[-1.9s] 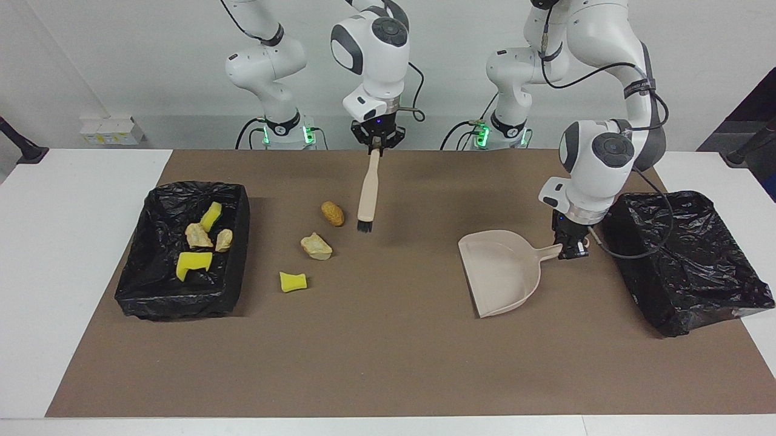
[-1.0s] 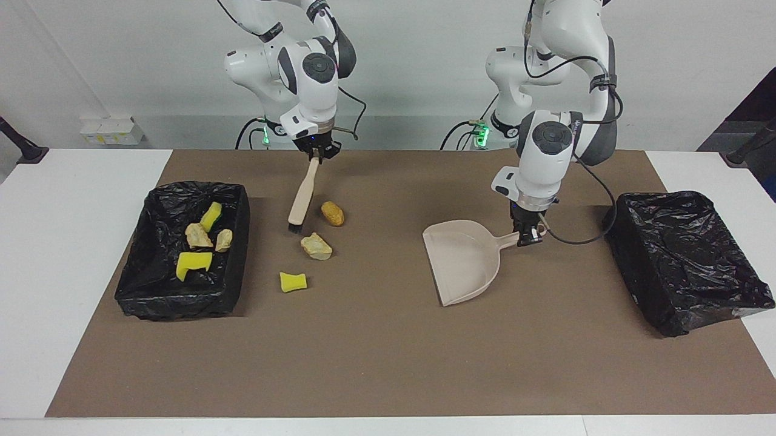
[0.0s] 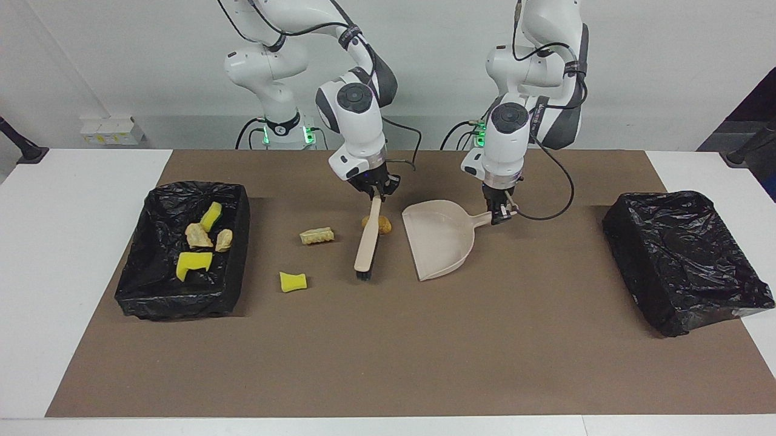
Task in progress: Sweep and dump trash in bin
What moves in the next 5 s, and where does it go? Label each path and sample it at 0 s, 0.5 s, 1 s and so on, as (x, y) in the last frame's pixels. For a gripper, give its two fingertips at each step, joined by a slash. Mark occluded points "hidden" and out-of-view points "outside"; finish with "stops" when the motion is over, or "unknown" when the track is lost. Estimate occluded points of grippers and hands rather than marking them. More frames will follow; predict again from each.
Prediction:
beige hand brush: (369, 235) (311, 253) (269, 265) (294, 253) (355, 226) (395, 204) (392, 196) (377, 200) (381, 203) (393, 198) (402, 183)
beige dustpan: (441, 237) (440, 236) (439, 235) (437, 234) (434, 232) (433, 231) (434, 231) (434, 228) (433, 222) (437, 228) (458, 238)
orange-brown lump: (377, 224) (377, 224) (377, 224) (377, 222) (378, 216) (382, 211) (389, 210) (393, 208) (403, 200) (422, 206) (445, 216)
pale yellow chunk: (316, 236) (318, 240) (319, 242) (326, 236) (353, 219) (382, 219) (401, 231) (400, 225) (403, 222) (424, 226) (450, 236)
bright yellow sponge piece: (293, 281) (293, 281) (293, 281) (322, 269) (400, 245) (435, 223) (422, 212) (422, 209) (424, 204) (442, 217) (466, 228)
robot's left gripper: (491, 214)/(494, 223) (489, 213)/(493, 222) (487, 212)/(491, 221) (486, 211)/(491, 219) (486, 210)/(490, 219) (478, 208)/(482, 216) (483, 209)/(487, 218) (482, 207)/(485, 216) (477, 203)/(480, 211) (480, 207)/(483, 215) (502, 220)/(507, 229)
robot's right gripper: (371, 200)/(380, 200) (295, 220)/(306, 219) (242, 230)/(252, 228) (288, 215)/(297, 213) (352, 190)/(361, 188) (390, 171)/(399, 168) (379, 153)/(388, 151) (350, 176)/(358, 175) (388, 165)/(396, 163) (391, 166)/(400, 164) (390, 153)/(399, 152)

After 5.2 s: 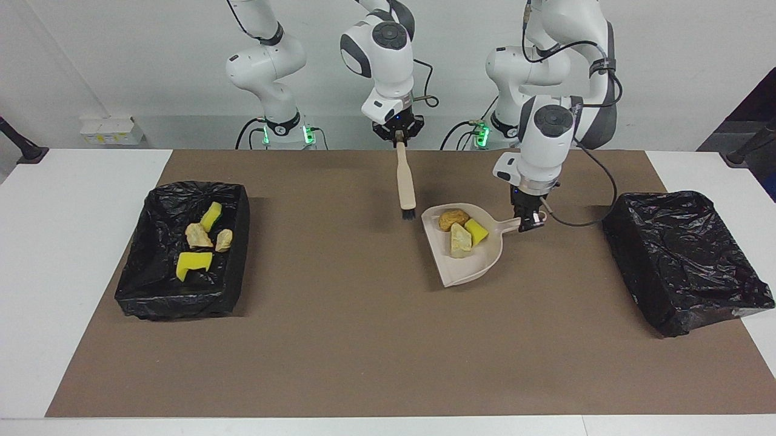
beige hand brush: (405, 177) (421, 167) (427, 173) stops
beige dustpan: (467, 242) (531, 252) (578, 254) (674, 243) (717, 233) (744, 225) (749, 223) (760, 210) (636, 250) (569, 273) (474, 286)
orange-brown lump: (453, 219) (515, 225) (561, 226) (649, 218) (674, 215) (673, 218) (679, 214) (670, 212) hidden hidden (669, 212)
pale yellow chunk: (460, 240) (524, 248) (571, 252) (662, 243) (688, 242) (689, 248) (694, 246) (690, 248) hidden (690, 248) (690, 248)
bright yellow sponge piece: (475, 231) (539, 240) (587, 242) (682, 232) (709, 229) (706, 235) stops
robot's left gripper: (515, 221)/(519, 230) (583, 231)/(588, 241) (661, 234)/(668, 245) (745, 215)/(754, 226) outside outside outside (757, 190)/(767, 201) (654, 214)/(666, 223) (554, 231)/(566, 236) (456, 231)/(467, 232)
robot's right gripper: (395, 147)/(404, 146) (413, 138)/(421, 138) (421, 146)/(429, 145) (419, 147)/(428, 146) (409, 151)/(435, 150) (373, 159)/(406, 158) (289, 157)/(330, 154) (238, 155)/(283, 157) (219, 150)/(265, 155) (215, 145)/(258, 151) (213, 144)/(256, 150)

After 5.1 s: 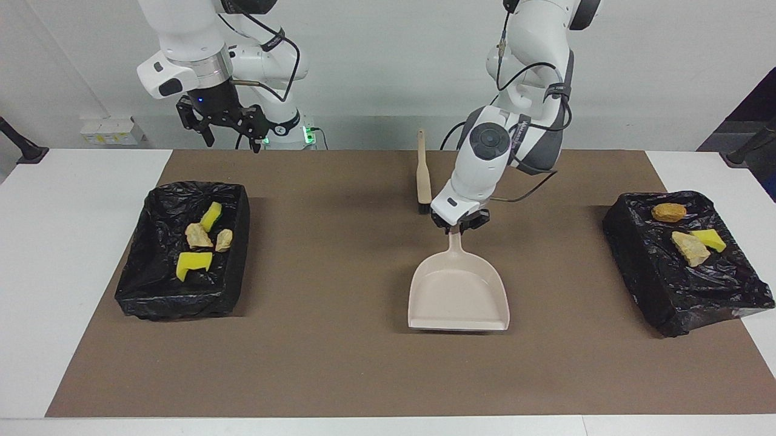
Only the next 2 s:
beige dustpan: (457, 288) (440, 292) stops
robot's left gripper: (446, 232)/(458, 233) (427, 241)/(441, 240) (480, 238)/(515, 233) (574, 207)/(612, 206) (586, 173)/(626, 174)

